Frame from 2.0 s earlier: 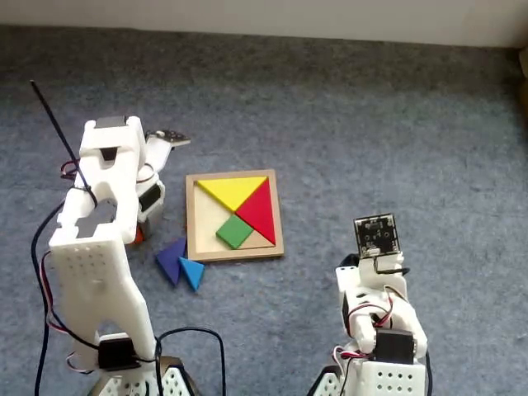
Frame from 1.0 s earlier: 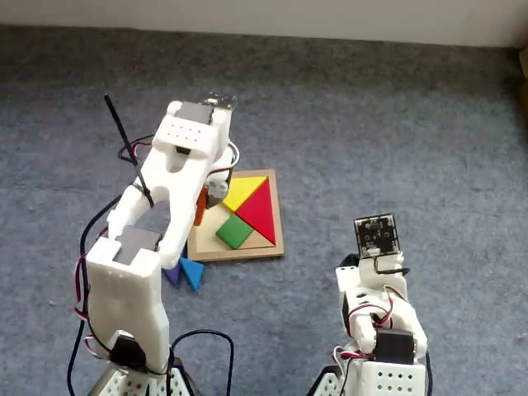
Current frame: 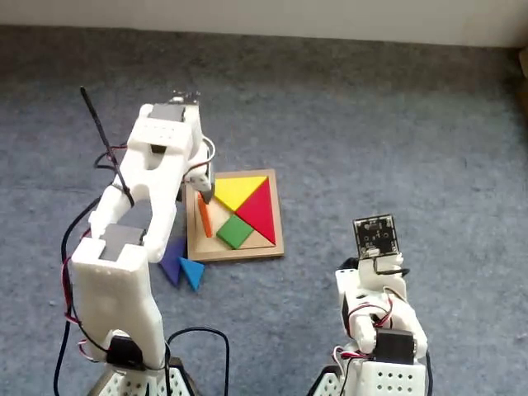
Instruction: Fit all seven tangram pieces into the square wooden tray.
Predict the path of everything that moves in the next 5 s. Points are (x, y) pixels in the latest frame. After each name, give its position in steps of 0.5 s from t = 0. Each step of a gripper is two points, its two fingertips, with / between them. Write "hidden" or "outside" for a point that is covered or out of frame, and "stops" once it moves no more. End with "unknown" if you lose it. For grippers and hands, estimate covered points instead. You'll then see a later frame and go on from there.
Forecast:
orange parallelogram: (205, 215) (205, 215) (195, 221) (191, 218) (186, 217) (181, 213) (182, 214) (186, 218) (187, 220) (182, 221) (197, 214)
large yellow triangle: (233, 190) (233, 190) (233, 190) (233, 190) (233, 190) (235, 190) (242, 195) (247, 199) stops
large red triangle: (259, 211) (259, 211) (259, 211) (259, 211) (259, 211) (259, 215) (262, 223) (265, 227) stops
small tan triangle: (256, 242) (256, 242) (256, 242) (256, 242) (256, 242) (250, 245) (250, 252) (252, 256) stops
left gripper: (192, 202)/(207, 204) (181, 196)/(205, 199) (172, 213)/(198, 219) (176, 206)/(202, 213) (174, 211)/(203, 217) (171, 209)/(197, 214) (175, 209)/(197, 215) (179, 212)/(201, 217) (180, 212)/(201, 217) (174, 214)/(193, 218) (190, 207)/(206, 211)

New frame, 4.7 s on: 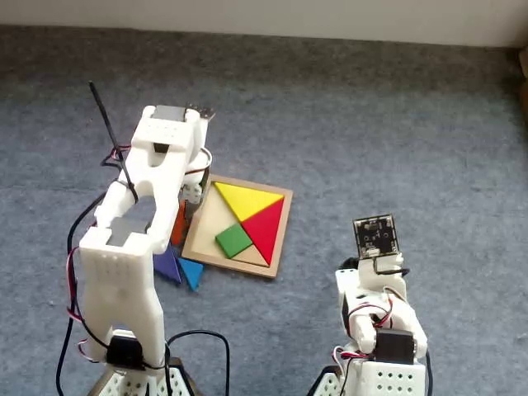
orange parallelogram: (178, 222) (210, 209) (216, 223) (210, 220) (209, 221) (214, 210) (214, 208) (214, 208) (214, 207) (215, 207) hidden
left gripper: (170, 215)/(187, 219) (203, 202)/(219, 206) (205, 205)/(230, 211) (194, 194)/(217, 201) (191, 200)/(212, 208) (196, 190)/(217, 198) (195, 175)/(214, 182) (180, 204)/(203, 215) (177, 234)/(201, 245) (177, 259)/(201, 270) (190, 268)/(213, 286)

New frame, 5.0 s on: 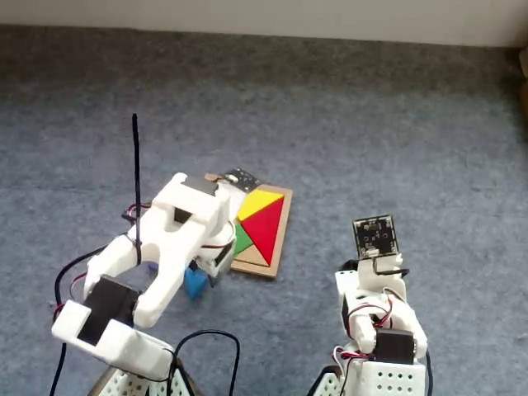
small blue triangle: (193, 280) (188, 292) (188, 291) (189, 291) (190, 270) hidden hidden hidden hidden (236, 197) (237, 198)
left gripper: (190, 268)/(213, 286) (178, 276)/(205, 285) (178, 284)/(203, 287) (177, 292)/(200, 290) (179, 275)/(200, 271) (192, 235)/(210, 229) (201, 225)/(219, 216) (201, 221)/(221, 212) (198, 207)/(221, 199) (198, 197)/(223, 190) (208, 202)/(229, 194)

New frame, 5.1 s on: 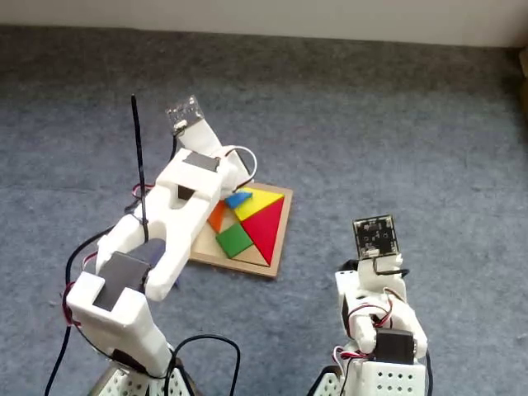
orange parallelogram: (215, 210) (211, 222) (208, 229) (208, 229) (209, 226) (211, 218) (213, 210) (217, 202) (222, 198) stops
small blue triangle: (237, 199) (231, 212) (228, 221) (228, 220) (228, 217) (228, 217) (229, 216) (231, 214) (234, 210) stops
left gripper: (210, 203)/(230, 195) (210, 209)/(228, 201) (209, 215)/(223, 210) (206, 217)/(220, 213) (205, 217)/(221, 211) (203, 228)/(219, 222) (201, 239)/(217, 233) (196, 238)/(211, 232) (184, 227)/(202, 223) (163, 245)/(191, 245) (143, 264)/(181, 268)

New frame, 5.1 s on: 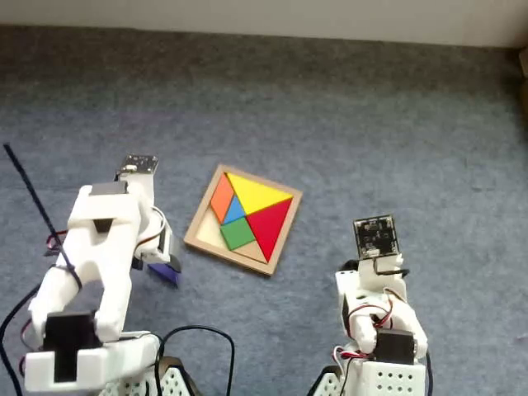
purple triangle: (166, 266) (166, 267) (167, 268) (168, 269) (169, 269) (168, 268) (169, 264) (169, 256) (172, 254) (175, 253) (177, 254)
left gripper: (139, 267)/(179, 272) (142, 263)/(180, 269) (146, 265)/(181, 271) (150, 271)/(183, 276) (154, 277)/(186, 282) (148, 275)/(184, 279) (148, 266)/(196, 268) (146, 253)/(194, 255) (150, 248)/(193, 252) (155, 246)/(192, 252) (156, 248)/(193, 254)

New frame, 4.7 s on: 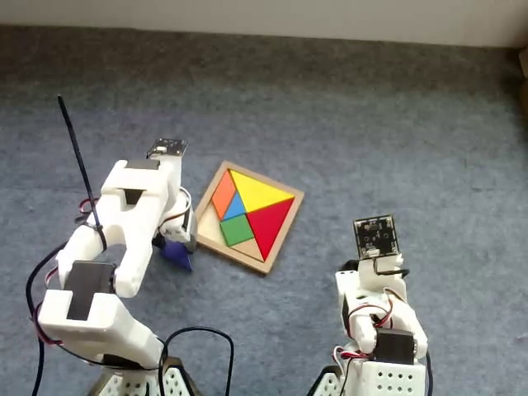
left gripper: (158, 245)/(192, 252) (155, 250)/(193, 255) (152, 254)/(193, 259) (149, 259)/(194, 262) (152, 260)/(192, 264) (153, 255)/(188, 257) (152, 251)/(195, 253) (147, 260)/(198, 261) (147, 265)/(194, 267) (152, 262)/(191, 267) (152, 255)/(186, 259)

